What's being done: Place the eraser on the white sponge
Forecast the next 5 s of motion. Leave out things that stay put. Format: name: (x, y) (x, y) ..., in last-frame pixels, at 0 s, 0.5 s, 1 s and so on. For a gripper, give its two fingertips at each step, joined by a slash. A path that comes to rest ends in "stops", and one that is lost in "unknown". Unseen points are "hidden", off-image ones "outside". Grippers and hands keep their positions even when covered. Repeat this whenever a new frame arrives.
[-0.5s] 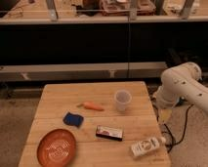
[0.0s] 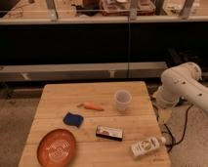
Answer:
robot's right gripper: (161, 120)/(155, 96) (161, 120)/(155, 96) (161, 120)/(155, 96) (161, 120)/(155, 96) (161, 120)/(154, 96) (152, 124)/(145, 101) (143, 129)/(136, 105) (139, 132)/(131, 108) (136, 135)/(128, 111) (133, 137)/(124, 114) (130, 140)/(122, 116)

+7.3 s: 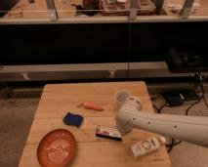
black eraser with white label: (109, 133) (109, 133) (109, 133) (109, 133) (109, 133) (109, 133) (107, 132) (104, 130) (100, 128) (96, 125) (93, 123)
robot's right gripper: (124, 141)/(116, 119) (121, 142)/(114, 119) (117, 144)/(112, 121) (116, 144)/(112, 121) (116, 144)/(113, 121) (115, 139)/(113, 126) (112, 131)/(111, 127) (108, 125)/(108, 123) (103, 120)/(102, 117) (98, 120)/(98, 118) (97, 119)/(96, 117)

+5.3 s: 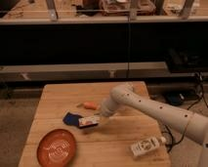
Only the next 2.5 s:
black eraser with white label: (90, 122) (84, 120) (78, 119) (73, 117) (71, 114) (72, 113)
robot's right gripper: (96, 117)/(96, 115) (90, 116)/(89, 114) (83, 114)/(82, 112) (78, 115)/(76, 109) (80, 116)/(73, 103) (81, 116)/(73, 101)

